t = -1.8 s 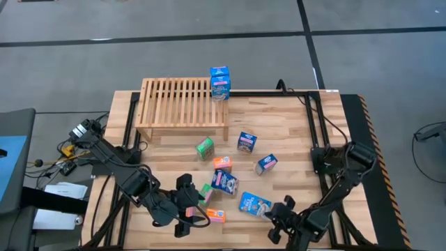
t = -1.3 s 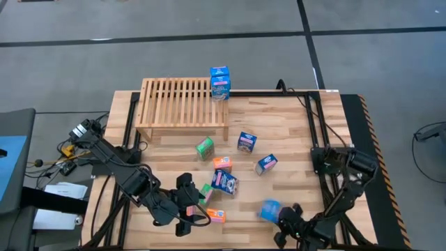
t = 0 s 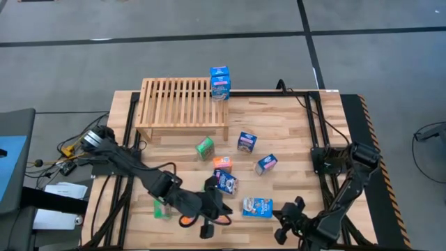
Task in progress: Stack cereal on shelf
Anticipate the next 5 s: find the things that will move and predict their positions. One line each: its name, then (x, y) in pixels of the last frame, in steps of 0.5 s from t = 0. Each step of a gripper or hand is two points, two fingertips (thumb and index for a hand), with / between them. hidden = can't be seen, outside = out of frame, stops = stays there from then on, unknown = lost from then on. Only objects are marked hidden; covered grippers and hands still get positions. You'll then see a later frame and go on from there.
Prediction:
light blue cereal box: (257, 208) (257, 207) (269, 197) (278, 191) (279, 190) (279, 190) (279, 190) (279, 191) (275, 192) (264, 187) (252, 185)
robot's left gripper: (233, 212)/(233, 213) (233, 212)/(233, 212) (231, 209)/(231, 209) (230, 209)/(230, 209) (225, 217)/(225, 217) (223, 211)/(222, 222) (223, 209)/(222, 222) (222, 209)/(221, 221) (222, 209)/(221, 221) (224, 196)/(226, 208) (234, 179)/(236, 196)
robot's right gripper: (271, 211)/(271, 211) (271, 210)/(271, 210) (278, 214)/(278, 214) (276, 208)/(277, 207) (291, 198)/(291, 190) (284, 202)/(279, 188) (280, 200)/(275, 186) (276, 195)/(274, 188) (275, 193)/(274, 190) (266, 183)/(266, 182) (256, 181)/(256, 181)

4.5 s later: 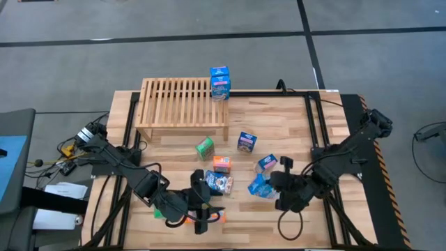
light blue cereal box: (264, 187) (252, 185) (248, 181) (244, 177) (244, 176) (243, 176) (244, 176) (240, 176) (229, 128) (219, 102) (217, 99)
robot's left gripper: (224, 196)/(226, 208) (234, 179)/(236, 196) (235, 169)/(238, 186) (236, 163)/(239, 179) (236, 162)/(239, 178) (237, 169)/(241, 183) (238, 172)/(240, 179) (235, 174)/(236, 180) (224, 124)/(225, 131) (213, 93)/(213, 99) (213, 98)/(213, 103)
robot's right gripper: (266, 183)/(266, 182) (256, 181)/(256, 181) (252, 177)/(252, 177) (249, 174)/(249, 174) (248, 173)/(248, 173) (248, 173)/(248, 173) (248, 173)/(248, 172) (257, 171)/(258, 165) (271, 159)/(272, 153) (266, 149)/(268, 143) (265, 137)/(267, 132)

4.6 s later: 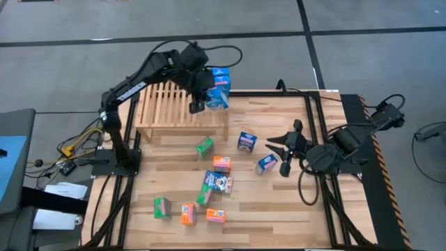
robot's left gripper: (211, 94)/(211, 100) (213, 96)/(212, 102) (213, 94)/(213, 100) (215, 99)/(214, 105) (215, 99)/(215, 104) (216, 95)/(215, 102) (216, 90)/(214, 104) (212, 93)/(210, 106) (201, 89)/(202, 104) (195, 88)/(197, 103) (196, 88)/(197, 103)
robot's right gripper: (266, 146)/(268, 140) (265, 136)/(267, 130) (264, 134)/(267, 129) (264, 134)/(267, 129) (264, 134)/(267, 129) (265, 134)/(267, 129) (265, 134)/(268, 129) (265, 131)/(268, 126) (239, 120)/(241, 117) (229, 108)/(229, 107) (231, 101)/(232, 100)

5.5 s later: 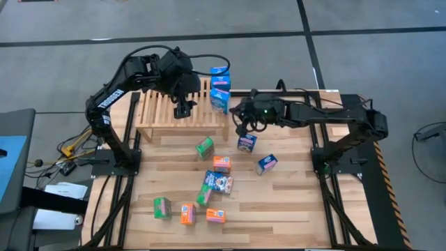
green cereal box: (205, 149) (205, 149) (205, 149) (205, 149) (205, 149) (205, 149) (205, 149) (205, 148) (205, 148) (205, 145) (201, 123)
robot's left gripper: (196, 88)/(197, 104) (196, 87)/(196, 103) (196, 88)/(196, 104) (196, 120)/(195, 134) (194, 141)/(194, 154) (202, 137)/(205, 148) (203, 137)/(207, 148) (204, 138)/(208, 148) (205, 141)/(207, 149) (203, 140)/(204, 147) (200, 116)/(201, 123)
robot's right gripper: (229, 110)/(230, 110) (224, 107)/(224, 106) (224, 105)/(224, 105) (236, 107)/(236, 107) (254, 116)/(254, 115) (256, 120)/(256, 119) stops

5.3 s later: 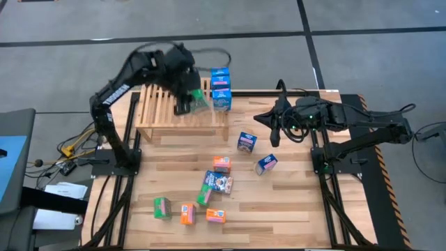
green cereal box: (198, 101) (195, 84) (195, 78) (196, 79) stops
human hand: outside (138, 242)/(143, 229) (142, 241)/(148, 229) (146, 241)/(152, 229) (146, 241)/(153, 229) (150, 241)/(160, 227) (152, 240)/(165, 222) (150, 238)/(163, 218) outside outside outside
robot's left gripper: (195, 92)/(195, 100) (191, 67)/(192, 74) (195, 70)/(194, 76) (196, 70)/(195, 77) (195, 71)/(194, 78) (195, 72)/(194, 79) (198, 70)/(197, 78) (198, 65)/(196, 78) (193, 60)/(193, 73) (185, 77)/(186, 91) (193, 117)/(195, 131)
robot's right gripper: (254, 119)/(254, 118) (254, 108)/(254, 108) (255, 102)/(255, 101) (255, 102)/(255, 101) (255, 102)/(255, 101) (255, 102)/(255, 101) (255, 102)/(255, 101) (255, 102)/(255, 101) (255, 102)/(255, 101) (256, 100)/(256, 99) (257, 98)/(257, 98)

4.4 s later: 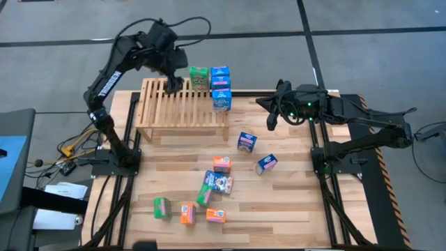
green cereal box: (204, 195) (204, 195) (204, 195) (204, 195) hidden hidden hidden hidden hidden hidden (212, 123)
robot's left gripper: (183, 67)/(185, 81) (193, 113)/(193, 127) (201, 140)/(208, 154) (207, 163)/(216, 176) (200, 186)/(211, 197) (199, 189)/(210, 198) (202, 193)/(210, 200) (206, 190)/(210, 195) (208, 176)/(211, 182) (212, 146)/(214, 152) (206, 117)/(208, 123)
robot's right gripper: (255, 101)/(256, 100) (257, 97)/(257, 97) (258, 105)/(258, 104) (258, 106)/(258, 106) stops

